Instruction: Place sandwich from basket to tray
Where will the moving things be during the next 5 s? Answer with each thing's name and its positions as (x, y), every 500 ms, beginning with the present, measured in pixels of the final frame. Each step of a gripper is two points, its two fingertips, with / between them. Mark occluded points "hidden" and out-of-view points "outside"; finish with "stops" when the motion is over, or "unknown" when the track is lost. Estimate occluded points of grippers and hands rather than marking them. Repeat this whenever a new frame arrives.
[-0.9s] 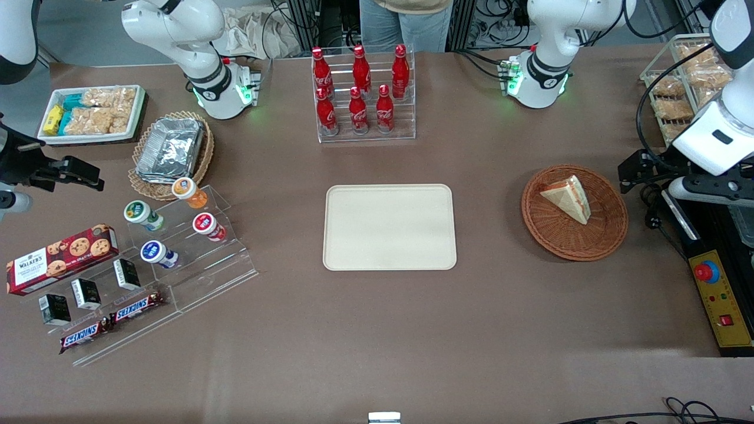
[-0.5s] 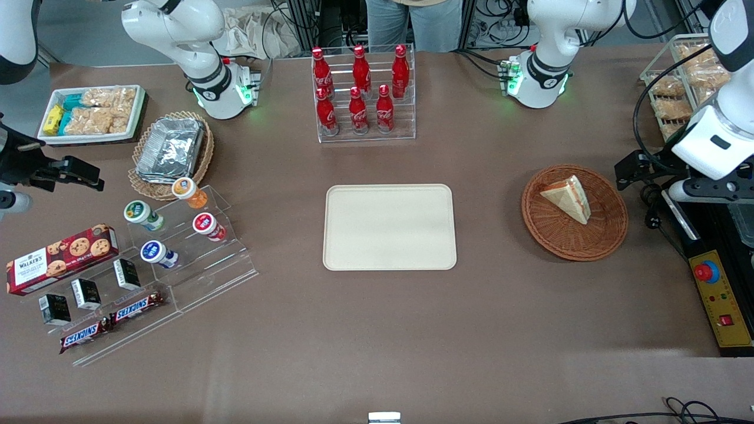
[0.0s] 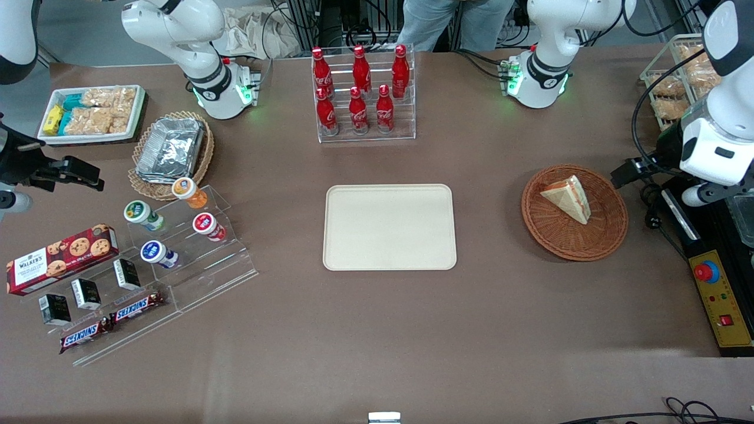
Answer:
right gripper: (613, 175)/(616, 186) (623, 162)/(628, 170) (595, 177)/(601, 184) (575, 190)/(581, 197) (562, 201)/(569, 208) (570, 202)/(578, 209) (550, 190)/(567, 206) (510, 194)/(530, 212) (460, 215)/(479, 225) (448, 228)/(463, 234) (494, 227)/(504, 237)

